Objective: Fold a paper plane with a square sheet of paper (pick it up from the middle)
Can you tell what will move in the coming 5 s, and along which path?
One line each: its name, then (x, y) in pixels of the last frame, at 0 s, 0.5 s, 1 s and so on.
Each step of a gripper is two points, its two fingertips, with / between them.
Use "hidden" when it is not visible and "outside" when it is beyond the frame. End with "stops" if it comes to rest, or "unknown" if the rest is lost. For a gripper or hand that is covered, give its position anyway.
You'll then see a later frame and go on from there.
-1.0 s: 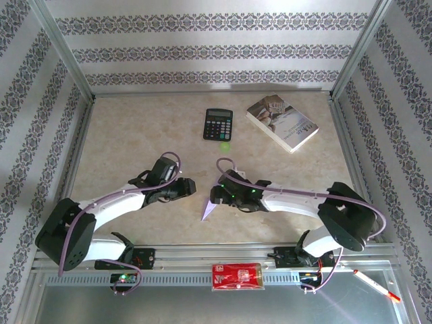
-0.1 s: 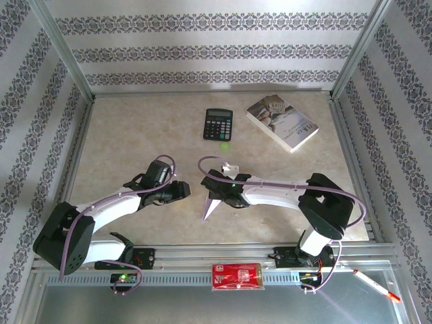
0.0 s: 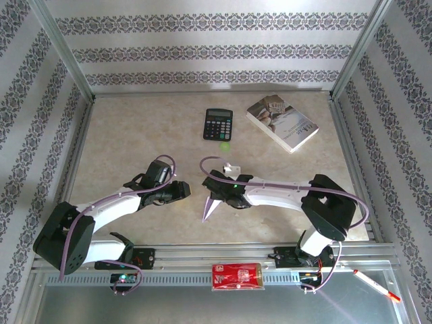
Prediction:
purple paper plane: (217, 194) (220, 198) (222, 196) (223, 191) (225, 188) (229, 190) (216, 190) (212, 193) stops
robot's left gripper: (183, 194)/(189, 192) (186, 195)/(192, 193) (205, 198)/(212, 196) (210, 194)/(217, 192) (202, 190)/(208, 186) (195, 188)/(201, 185) (193, 189)/(200, 186) (183, 192)/(191, 188) (195, 197)/(203, 194) (157, 162)/(174, 158) (120, 159)/(144, 156)
robot's right gripper: (218, 190)/(237, 192) (230, 196)/(235, 197) (233, 194)/(233, 194) (234, 192)/(234, 192) (230, 181)/(230, 181) (240, 182)/(240, 182) (226, 185)/(226, 185) (221, 186)/(223, 187) (224, 185)/(227, 187) (251, 154)/(269, 156) (287, 157)/(311, 161)

